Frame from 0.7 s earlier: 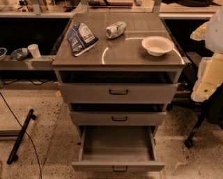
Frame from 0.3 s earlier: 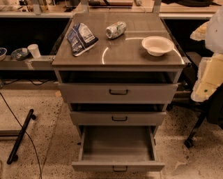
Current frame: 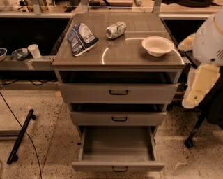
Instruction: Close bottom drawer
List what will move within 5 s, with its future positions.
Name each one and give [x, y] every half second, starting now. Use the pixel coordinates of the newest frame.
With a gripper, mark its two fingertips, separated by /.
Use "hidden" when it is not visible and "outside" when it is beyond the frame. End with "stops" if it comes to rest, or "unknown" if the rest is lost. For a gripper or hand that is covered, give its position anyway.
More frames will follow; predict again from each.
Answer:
robot gripper: [178, 48]/[186, 106] [155, 84]/[162, 137] [143, 114]/[151, 163] [138, 132]/[147, 178] [129, 132]/[142, 178] [116, 134]/[133, 178] [108, 137]/[125, 178] [106, 137]/[121, 178] [113, 134]/[121, 176] [119, 132]/[123, 172] [121, 131]/[123, 170]

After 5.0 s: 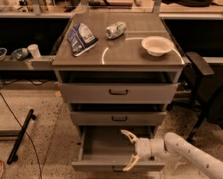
grey drawer with black handle: [118, 149] [118, 149] [118, 149] [118, 149] [118, 149] [118, 148] [118, 148] [118, 145] [118, 142] [118, 137] [118, 133]
robot gripper: [121, 131]/[123, 170] [122, 131]/[123, 169] [124, 137]/[125, 168] [127, 148]/[129, 167] [131, 162]/[131, 165] [134, 166]/[135, 169] [138, 170]/[139, 173] [136, 166]/[137, 168] [134, 160]/[134, 162] [133, 153]/[133, 155] [132, 148]/[132, 150]

